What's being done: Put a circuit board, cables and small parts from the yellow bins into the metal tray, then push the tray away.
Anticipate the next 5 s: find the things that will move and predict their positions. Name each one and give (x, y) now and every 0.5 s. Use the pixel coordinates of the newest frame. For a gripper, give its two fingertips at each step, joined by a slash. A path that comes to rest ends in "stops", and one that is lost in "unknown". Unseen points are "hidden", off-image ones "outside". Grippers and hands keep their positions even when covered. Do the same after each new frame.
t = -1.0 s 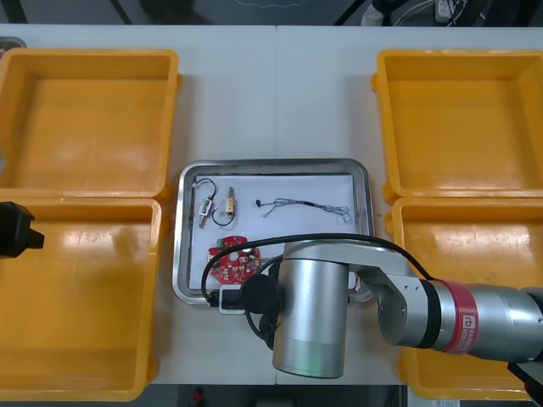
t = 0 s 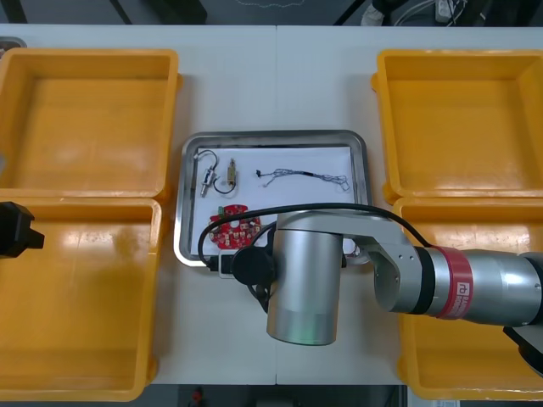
metal tray: (273, 198) (271, 162) (280, 130) (275, 120) (270, 108) (268, 95) (270, 83) (272, 74) (277, 70) (281, 67) (283, 65)
robot's right gripper: (283, 264)/(283, 256) (280, 223)/(280, 216) (288, 187)/(288, 181) (276, 180)/(277, 174) (272, 164)/(272, 158) (277, 151)/(277, 145) (275, 136)/(275, 130) (283, 127)/(284, 121) (287, 120)/(287, 114) (287, 128)/(289, 105) (290, 129)/(294, 102)

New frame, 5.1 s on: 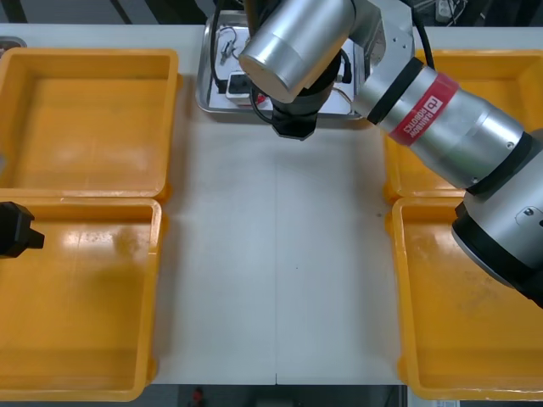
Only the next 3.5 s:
robot's right gripper: (293, 129)/(297, 102) (314, 142)/(330, 117) (344, 150)/(370, 132) (419, 172)/(448, 159) (486, 196)/(520, 190) (504, 222)/(538, 220) (500, 227)/(533, 225) (502, 226)/(535, 225)

